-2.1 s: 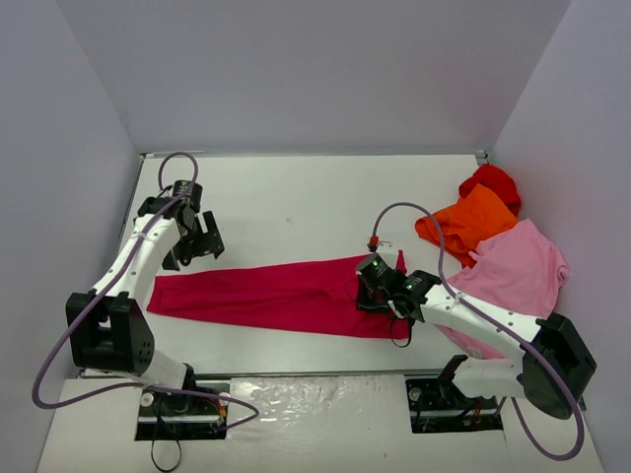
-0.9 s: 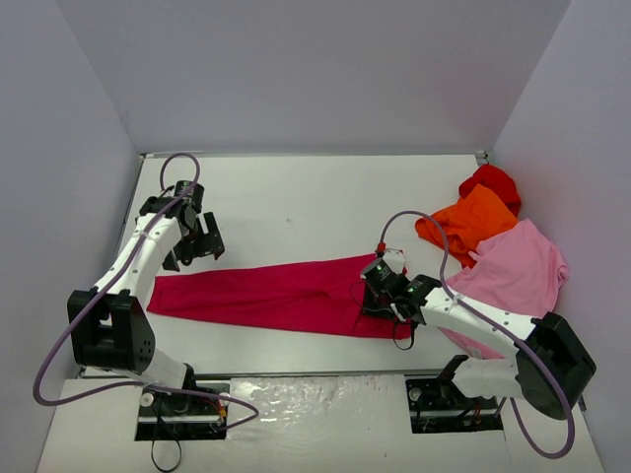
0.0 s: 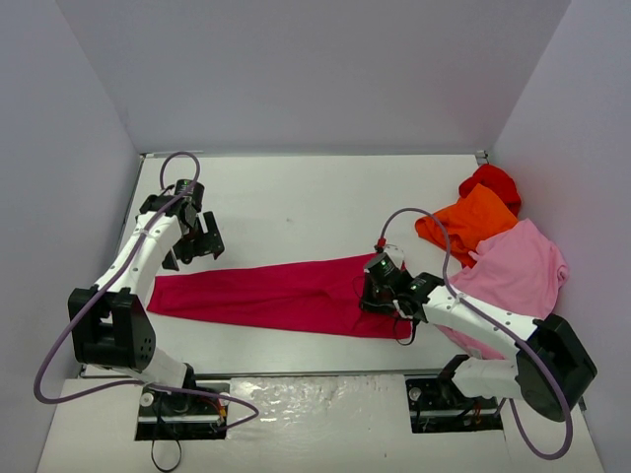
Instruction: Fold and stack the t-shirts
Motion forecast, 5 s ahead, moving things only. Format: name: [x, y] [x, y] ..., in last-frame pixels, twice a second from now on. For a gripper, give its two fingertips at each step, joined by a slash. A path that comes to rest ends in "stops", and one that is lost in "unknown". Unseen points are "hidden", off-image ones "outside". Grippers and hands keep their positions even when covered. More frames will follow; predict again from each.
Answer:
crimson t-shirt: [294, 297] [294, 297] [294, 297] [294, 297] [294, 297] [294, 289] [283, 267] [279, 256] stops
robot's left gripper: [179, 268]/[212, 259] [179, 269]/[212, 259] [181, 269]/[214, 260] [185, 268]/[217, 260] [237, 271]/[237, 271] [242, 266]/[242, 266] [235, 260]/[235, 260] [215, 247]/[215, 247] [219, 254]/[219, 254] [232, 271]/[232, 271] [228, 265]/[228, 265]
robot's right gripper: [361, 305]/[364, 306] [352, 299]/[352, 299] [351, 320]/[352, 320] [375, 312]/[375, 312] [355, 275]/[355, 275] [329, 253]/[329, 253] [312, 210]/[312, 210] [295, 177]/[296, 177] [339, 254]/[339, 254] [364, 261]/[364, 261] [367, 260]/[367, 260]

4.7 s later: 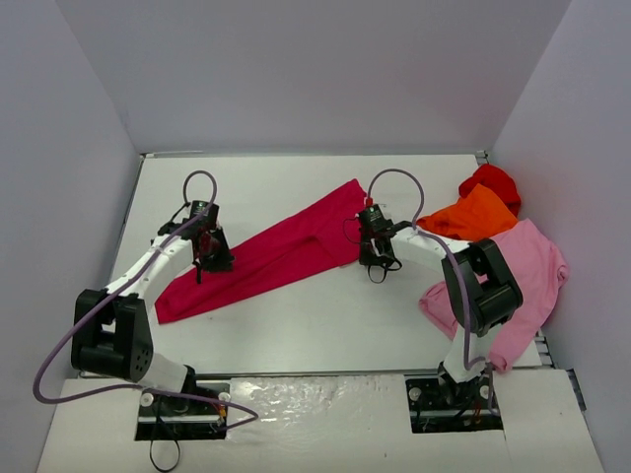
crimson t-shirt: [279, 253] [279, 253] [272, 246] [259, 238] [258, 237] [258, 237] [258, 237] [263, 238] [286, 240] [292, 240] [292, 240]
robot's left gripper: [230, 269]/[230, 269] [229, 266]/[229, 266] [229, 266]/[229, 266] [226, 263]/[226, 263] [219, 259]/[219, 259] [210, 263]/[210, 263] [199, 263]/[199, 263] [198, 265]/[198, 265] stops
robot's right gripper: [366, 263]/[366, 263] [366, 240]/[366, 240] [367, 229]/[367, 229] [325, 188]/[325, 188] [301, 187]/[301, 187] [245, 247]/[245, 247] [236, 287]/[236, 287] [243, 293]/[243, 293] [329, 277]/[329, 277] [327, 282]/[327, 282] [277, 317]/[287, 312]

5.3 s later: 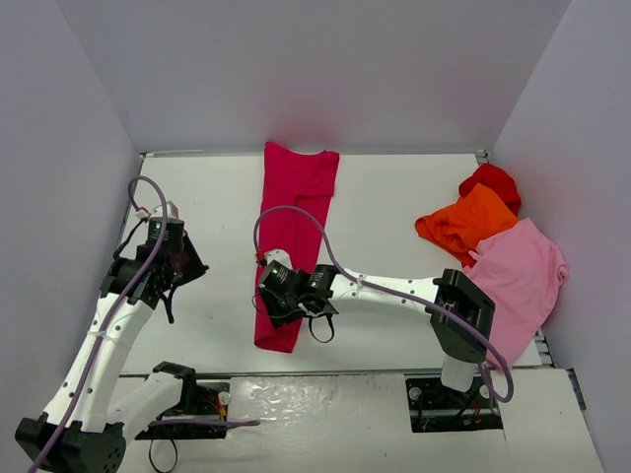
crimson t-shirt: [292, 240] [292, 240] [292, 240] [292, 240] [292, 240] [292, 240] [292, 240] [292, 240] [290, 243] [286, 248] [283, 249]
robot's right gripper: [274, 323]/[285, 317] [270, 333]/[281, 327] [277, 329]/[280, 327] [276, 327]/[284, 322] [274, 315]/[281, 311] [272, 318]/[276, 316] [273, 326]/[281, 321] [275, 322]/[275, 322] [250, 301]/[250, 301] [219, 288]/[219, 288] [222, 273]/[222, 273]

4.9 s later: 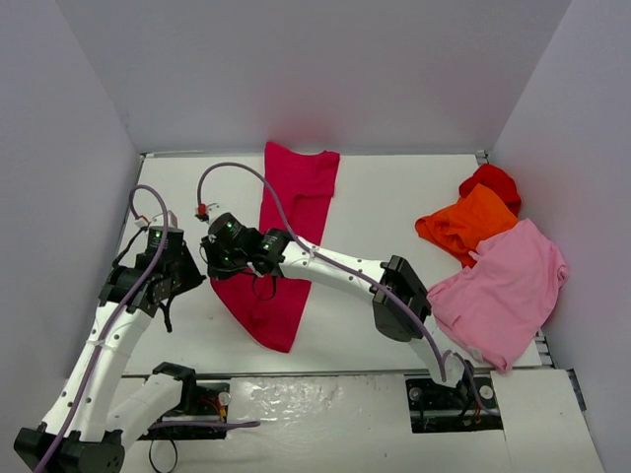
robot's left gripper: [197, 277]/[197, 277] [197, 278]/[197, 278] [200, 277]/[200, 277] [200, 277]/[200, 277] [201, 277]/[201, 277] [224, 293]/[224, 293] [232, 295]/[232, 295] [232, 296]/[232, 296] [231, 297]/[231, 296] [230, 296]/[230, 296] [223, 298]/[224, 298]
robot's right gripper: [209, 272]/[209, 272] [270, 301]/[270, 301] [284, 324]/[284, 324] [289, 341]/[289, 341] [292, 330]/[312, 324] [324, 284]/[324, 284] [301, 349]/[317, 344] [296, 351]/[310, 347] [305, 348]/[305, 348] [263, 319]/[263, 319] [230, 304]/[230, 304]

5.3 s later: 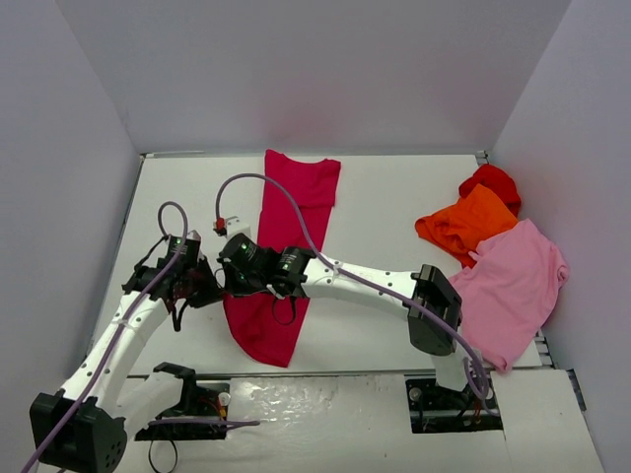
crimson t-shirt: [283, 258] [288, 254] [287, 257] [287, 260] [286, 263] [283, 267] [285, 270] stops
robot's left gripper: [221, 297]/[221, 297] [200, 301]/[229, 286] [199, 301]/[229, 286] [197, 300]/[227, 286] [196, 301]/[227, 286] [193, 301]/[224, 286] [192, 302]/[223, 287] [192, 302]/[223, 287] [192, 302]/[223, 287] [189, 299]/[220, 283] [184, 302]/[216, 286]
robot's right gripper: [226, 286]/[226, 286] [272, 321]/[272, 321] [293, 349]/[293, 349] [294, 360]/[294, 360] [273, 352]/[273, 352] [229, 310]/[229, 310] [276, 364]/[276, 364] [287, 370]/[287, 370] [280, 375]/[294, 368] [246, 327]/[246, 327] [261, 366]/[261, 366]

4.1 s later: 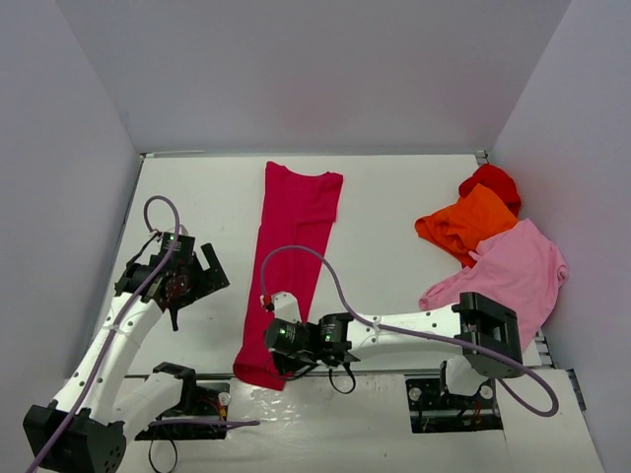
crimson t-shirt: [286, 272] [286, 273] [286, 273] [286, 274] [286, 274] [286, 272] [289, 258] [291, 246] stops
robot's left gripper: [192, 300]/[223, 285] [186, 300]/[218, 284] [185, 301]/[216, 286] [183, 297]/[215, 281] [230, 305]/[235, 301] [262, 311]/[263, 310] [296, 315]/[296, 314] [293, 301]/[293, 301] [248, 264]/[267, 259] [257, 317]/[281, 308] [266, 325]/[290, 315]
robot's right gripper: [277, 363]/[286, 359] [251, 342]/[251, 342] [259, 369]/[259, 369] [237, 277]/[244, 274] [327, 220]/[327, 220] [325, 237]/[325, 237] [322, 218]/[322, 218] [323, 205]/[323, 205] [343, 221]/[369, 224] [351, 307]/[372, 318] [332, 339]/[354, 347]

